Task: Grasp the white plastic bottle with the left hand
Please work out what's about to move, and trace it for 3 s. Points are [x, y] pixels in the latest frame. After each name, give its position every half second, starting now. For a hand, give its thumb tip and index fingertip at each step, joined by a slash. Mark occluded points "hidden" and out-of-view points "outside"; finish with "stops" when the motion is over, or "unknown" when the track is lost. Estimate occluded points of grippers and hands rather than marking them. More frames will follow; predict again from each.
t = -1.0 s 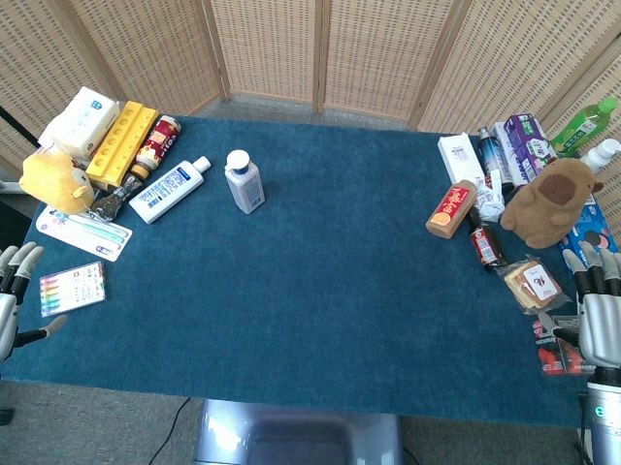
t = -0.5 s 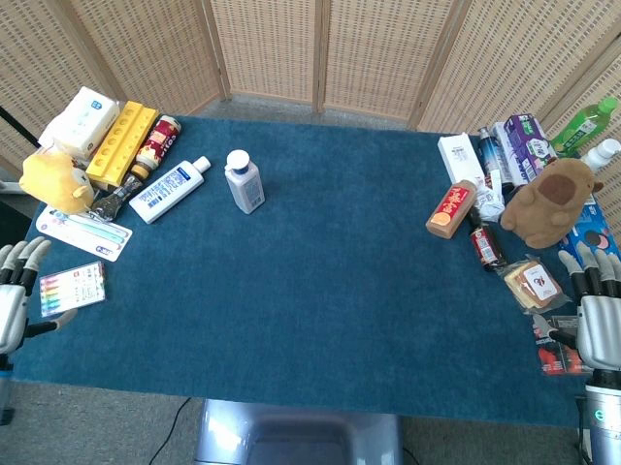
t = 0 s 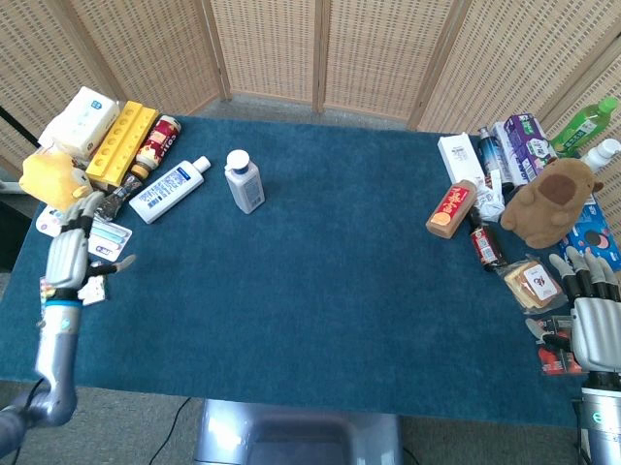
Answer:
white plastic bottle: [244, 182] [244, 182] [244, 182] [244, 182] [242, 178] [231, 157] [227, 147]
left hand: [135, 257]/[103, 195] [192, 218]/[161, 159] [244, 207]/[218, 148] [251, 202]/[226, 153] [250, 192]/[232, 160] [240, 175]/[223, 141] [236, 168]/[217, 130]
right hand: [527, 320]/[551, 256] [528, 320]/[553, 256] [533, 319]/[558, 255] [534, 319]/[559, 256] [531, 320]/[555, 257] [522, 323]/[544, 261] [517, 325]/[539, 264]

